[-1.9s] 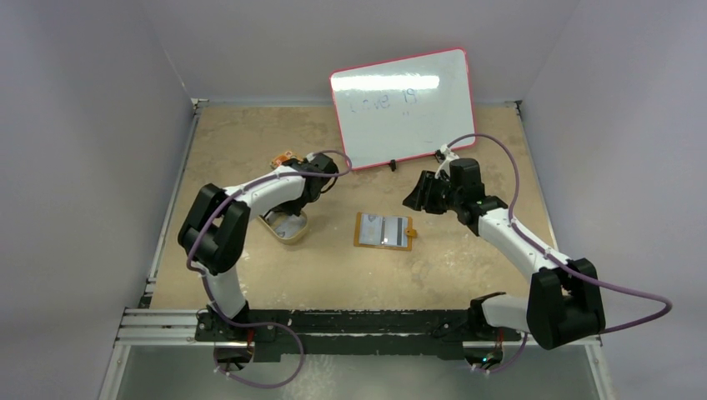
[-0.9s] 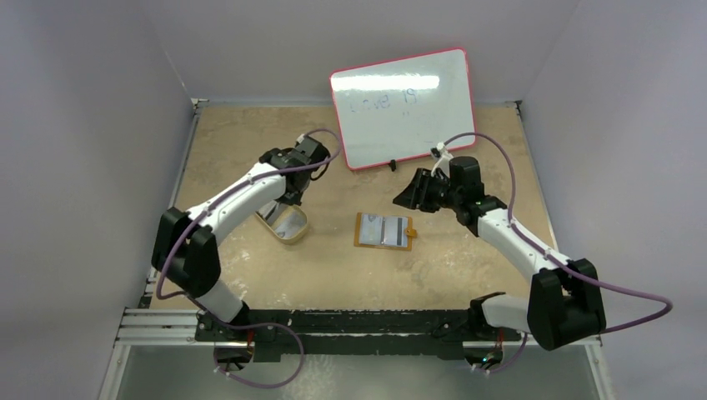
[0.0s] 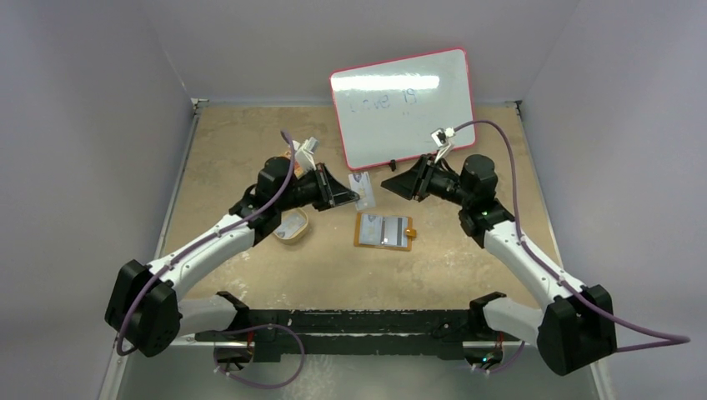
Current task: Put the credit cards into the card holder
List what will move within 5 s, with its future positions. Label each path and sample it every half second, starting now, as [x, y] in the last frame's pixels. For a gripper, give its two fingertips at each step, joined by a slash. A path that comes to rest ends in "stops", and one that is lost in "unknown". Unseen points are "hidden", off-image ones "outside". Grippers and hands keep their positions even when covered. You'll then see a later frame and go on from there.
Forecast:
silver credit card: [362, 190] [370, 191] [372, 199] [388, 211] [391, 221] [392, 225] [397, 224] [404, 223] [403, 224] [401, 227] [400, 229]
robot's left gripper: [358, 196]/[358, 196] [365, 198]/[366, 198] [360, 205]/[365, 203] [345, 214]/[361, 212] [348, 231]/[362, 232] [356, 228]/[366, 229] [367, 237]/[372, 237] [364, 236]/[367, 236] [361, 235]/[363, 235] [366, 234]/[368, 233] [366, 237]/[367, 236]
robot's right gripper: [382, 182]/[386, 181] [378, 185]/[379, 185] [379, 191]/[379, 191] [392, 201]/[392, 201] [396, 215]/[396, 215] [396, 215]/[396, 215] [399, 216]/[399, 216] [408, 216]/[408, 216] [406, 214]/[406, 214] [404, 214]/[404, 214] [404, 221]/[404, 221]

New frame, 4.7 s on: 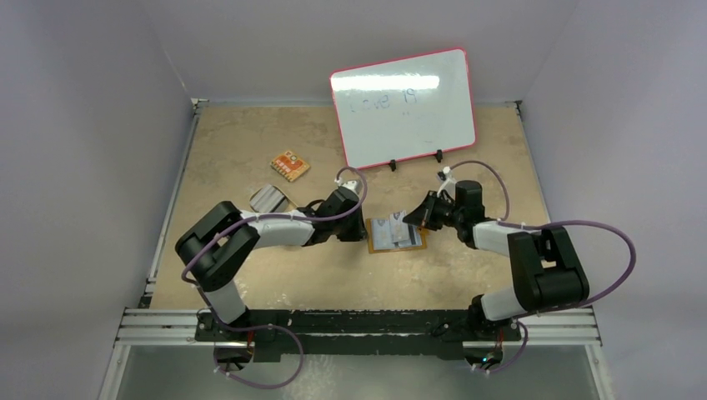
silver credit card: [400, 228] [400, 231] [400, 231] [400, 232] [399, 233] [398, 230] [396, 233] [389, 234] [377, 226] stops
orange card holder: [397, 234] [397, 234] [397, 234] [397, 234] [395, 234] [395, 234] [395, 236] [392, 237] [382, 227] stops
robot's left gripper: [366, 236]/[368, 236] [366, 236]/[368, 236] [366, 235]/[367, 235] [363, 232]/[365, 232] [363, 232]/[364, 232] [364, 233]/[365, 232] [364, 233]/[366, 232] [362, 234]/[364, 234] [350, 238]/[352, 237] stops
robot's right gripper: [404, 218]/[404, 218] [404, 223]/[404, 223] [404, 222]/[404, 222] [404, 225]/[404, 225] [401, 225]/[401, 225] [402, 222]/[402, 222] [402, 228]/[402, 228] [393, 228]/[393, 228] [381, 215]/[383, 216] [386, 217]/[394, 219] [372, 222]/[380, 223]

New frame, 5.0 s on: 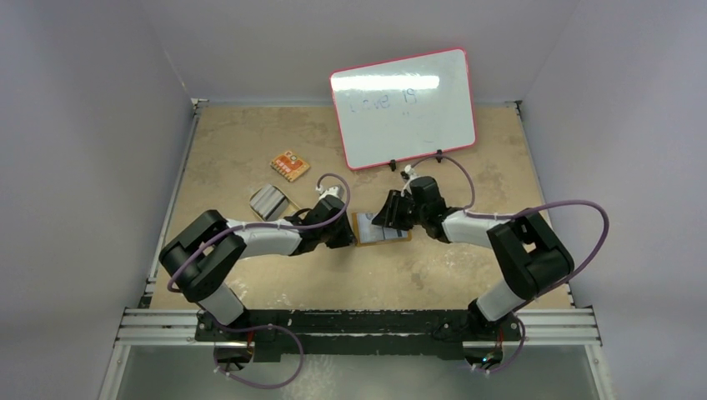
robot's left gripper: [355, 240]/[357, 240] [353, 239]/[356, 239] [348, 226]/[362, 223] [347, 230]/[362, 226] [349, 232]/[364, 227] [354, 231]/[369, 225] [365, 222]/[377, 216] [372, 221]/[382, 218] [365, 214]/[373, 213] [363, 218]/[369, 218] [359, 218]/[364, 218]
robot's right gripper: [373, 221]/[380, 223] [370, 225]/[378, 227] [388, 206]/[402, 207] [399, 217]/[413, 217] [403, 221]/[404, 221] [401, 219]/[403, 219] [394, 222]/[395, 222] [388, 225]/[390, 225] [388, 225]/[389, 225] [388, 225]/[389, 225] [386, 219]/[390, 220]

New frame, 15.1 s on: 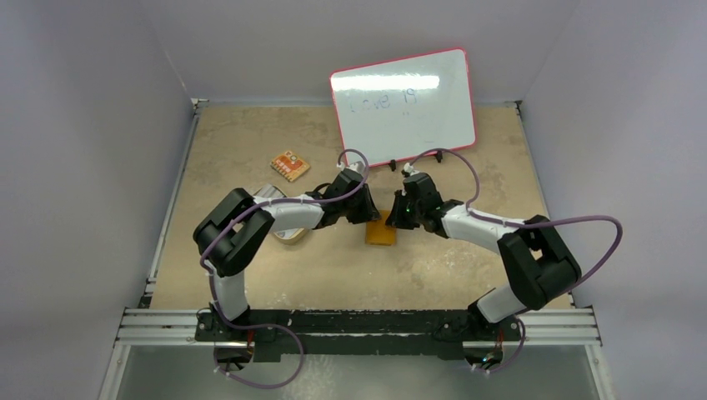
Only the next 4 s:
robot's left gripper: [376, 218]/[380, 217] [376, 218]/[380, 217] [376, 218]/[380, 217] [376, 218]/[380, 217] [375, 216]/[379, 215] [374, 214]/[378, 213] [355, 195]/[366, 193] [297, 152]/[321, 148] [285, 176]/[311, 172]
robot's right gripper: [388, 222]/[388, 222] [387, 222]/[388, 222] [387, 224]/[387, 224] [386, 227]/[386, 227] [386, 223]/[386, 223] [385, 221]/[385, 221] [387, 203]/[392, 203] [403, 169]/[434, 170] [407, 176]/[438, 178]

